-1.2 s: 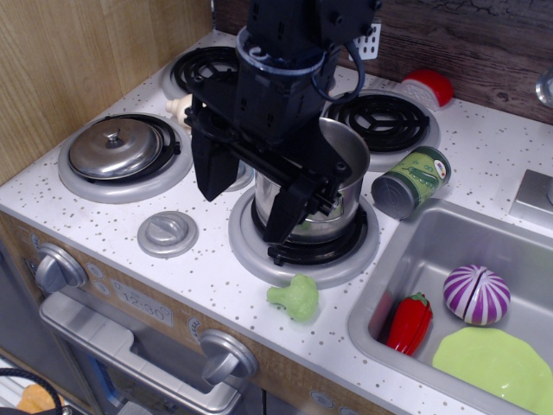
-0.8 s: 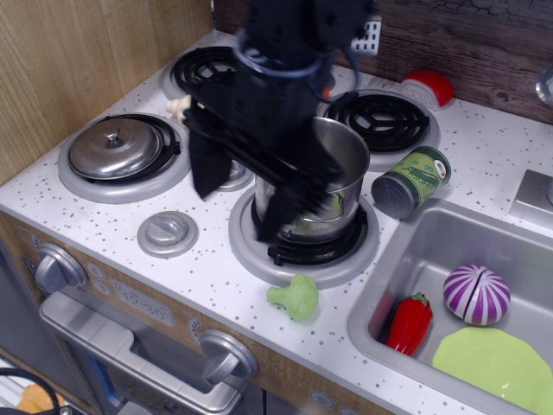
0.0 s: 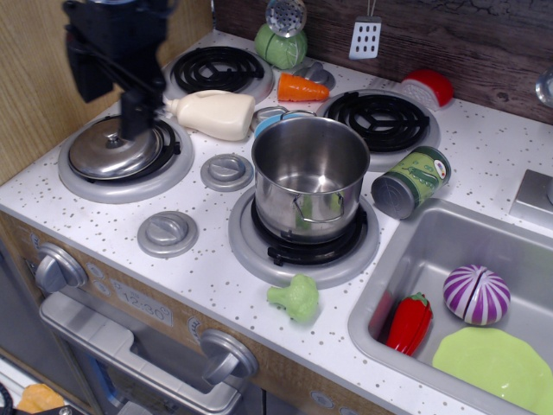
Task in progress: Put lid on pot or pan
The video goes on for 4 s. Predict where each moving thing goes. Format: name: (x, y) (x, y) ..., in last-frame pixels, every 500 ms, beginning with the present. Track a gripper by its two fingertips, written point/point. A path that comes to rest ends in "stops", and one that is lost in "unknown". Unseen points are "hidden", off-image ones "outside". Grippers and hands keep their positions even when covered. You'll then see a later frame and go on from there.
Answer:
silver metal lid: (115, 148) (115, 148) (115, 148) (115, 148) (116, 154) (127, 121) (187, 84) (278, 103) (321, 124)
black robot gripper: (89, 100)/(130, 137) (77, 93)/(111, 125) (84, 108)/(114, 139) (92, 125)/(117, 153) (101, 142)/(115, 155) (115, 109)/(125, 116) (174, 71)/(186, 79) (266, 93)/(279, 100) (309, 113)/(322, 119)

